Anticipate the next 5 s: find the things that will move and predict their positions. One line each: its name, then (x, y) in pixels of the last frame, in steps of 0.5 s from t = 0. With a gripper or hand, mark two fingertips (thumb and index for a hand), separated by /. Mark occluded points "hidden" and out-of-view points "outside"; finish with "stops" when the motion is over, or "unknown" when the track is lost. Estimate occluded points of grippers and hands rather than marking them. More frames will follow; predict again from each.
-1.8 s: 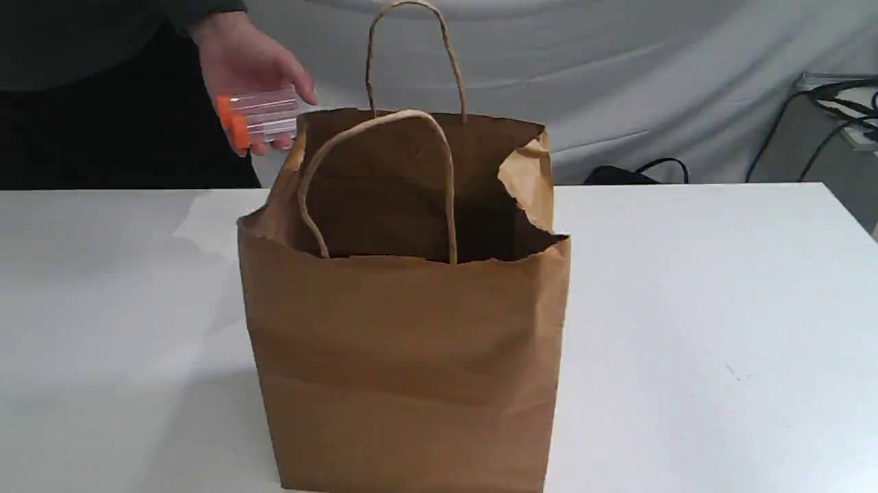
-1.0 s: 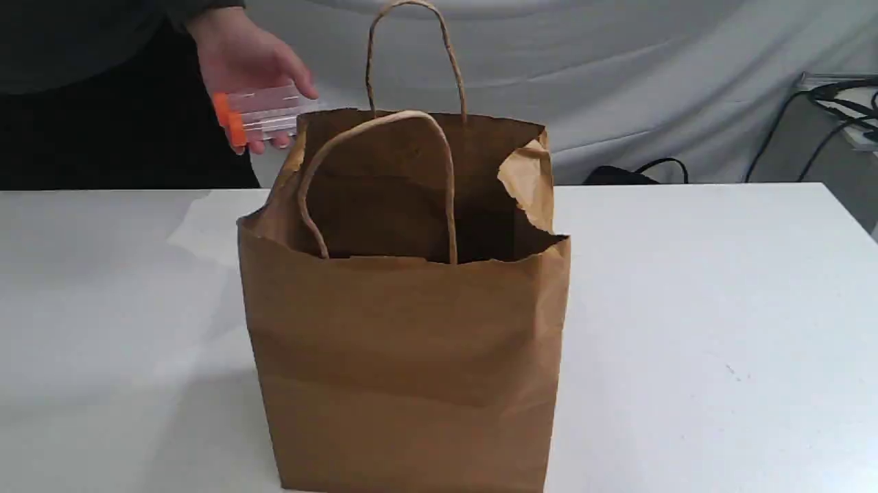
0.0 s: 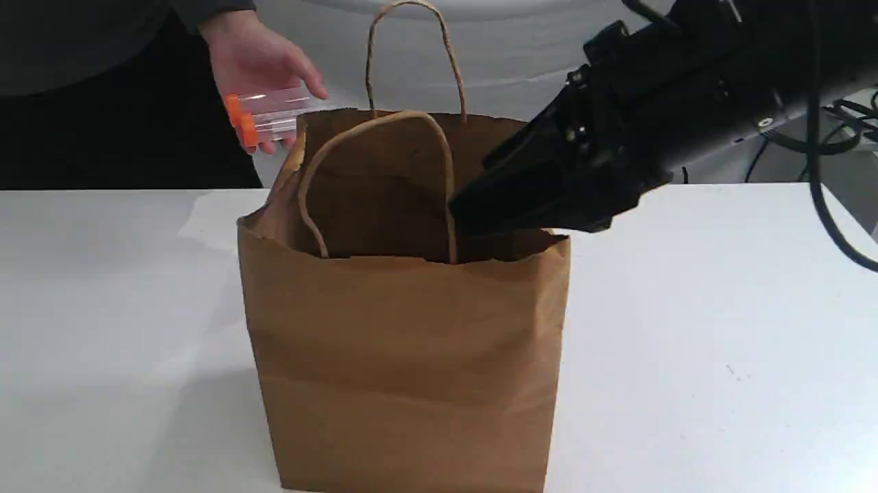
brown paper bag: (406, 299) (406, 299) (409, 296) (409, 296) (409, 296) (409, 295) (409, 294) (408, 294) (407, 294) (405, 293) (457, 268)
clear tube with orange cap: (272, 105) (279, 95) (269, 93) (277, 91) (276, 91) (270, 98) (272, 101) (274, 101) (273, 100) (272, 99) (338, 45)
clear tube with orange cap: (288, 125) (296, 111) (287, 111) (295, 109) (294, 109) (286, 118) (288, 121) (290, 121) (288, 120) (286, 118) (356, 50)
left gripper: outside outside outside outside outside (225, 10)/(217, 27) (284, 31)/(275, 51) (334, 60)/(324, 80) (350, 90)/(339, 108) (366, 120)/(354, 135) (362, 99)/(350, 114)
right gripper: (450, 205)/(461, 230) (395, 162)/(407, 189) (406, 149)/(417, 175) (406, 149)/(417, 175) (406, 148)/(417, 175) (406, 142)/(418, 171) (407, 141)/(418, 170) (407, 139)/(418, 167) (406, 134)/(416, 162) (405, 128)/(415, 156) outside
human hand: (325, 96)/(292, 145) (331, 85)/(296, 130) (322, 82)/(292, 133) (328, 80)/(296, 129) (329, 81)/(295, 130) (323, 88)/(292, 139) (323, 91)/(292, 142) (325, 92)/(294, 141) (326, 91)/(295, 138) (326, 90)/(296, 135) (394, 39)/(367, 65)

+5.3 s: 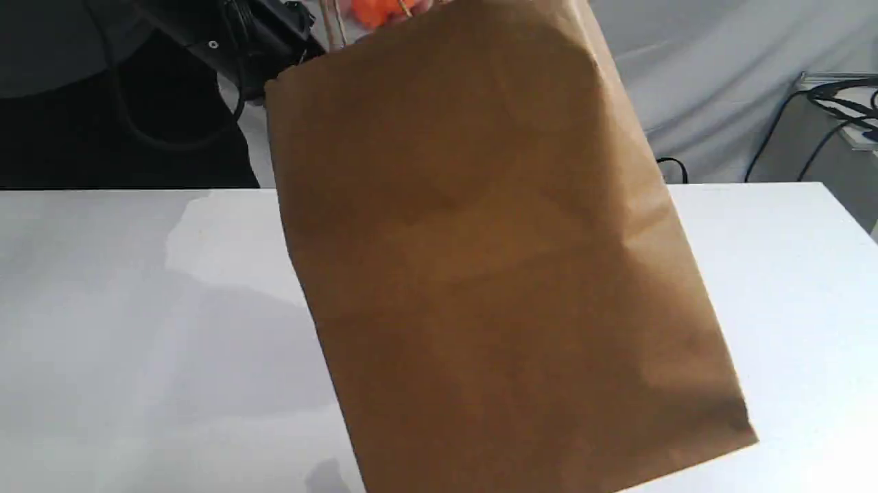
brown paper bag: (497, 249) (464, 275) (439, 285) (425, 279) (412, 273) (400, 269) stops
clear tube with orange cap: (409, 0) (468, 0) hidden hidden hidden hidden hidden hidden hidden hidden hidden
left gripper: (357, 79)/(346, 93) (370, 81)/(359, 96) (368, 78)/(357, 93) (368, 77)/(357, 92) (368, 75)/(357, 91) (364, 70)/(353, 87) (347, 51)/(336, 68) (314, 4)/(303, 22) outside outside outside
right gripper: outside outside outside outside outside (393, 108)/(403, 136) (372, 130)/(381, 157) (480, 107)/(497, 138) (592, 49)/(611, 82) (595, 24)/(612, 59) (595, 3)/(610, 36)
human hand: (444, 0)/(420, 12) outside (243, 99)/(228, 116) (246, 106)/(228, 126) (250, 114)/(228, 135) (212, 121)/(190, 142) (12, 125)/(3, 141) outside outside outside outside

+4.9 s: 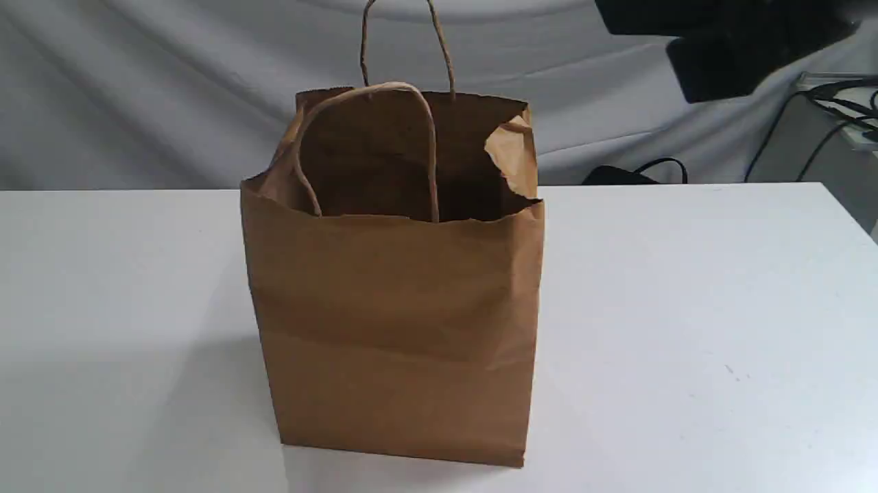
right gripper: (595, 1)/(610, 33) (594, 10)/(609, 47) (586, 120)/(599, 152) (587, 179)/(596, 210) (586, 179)/(594, 210) outside outside outside outside outside outside

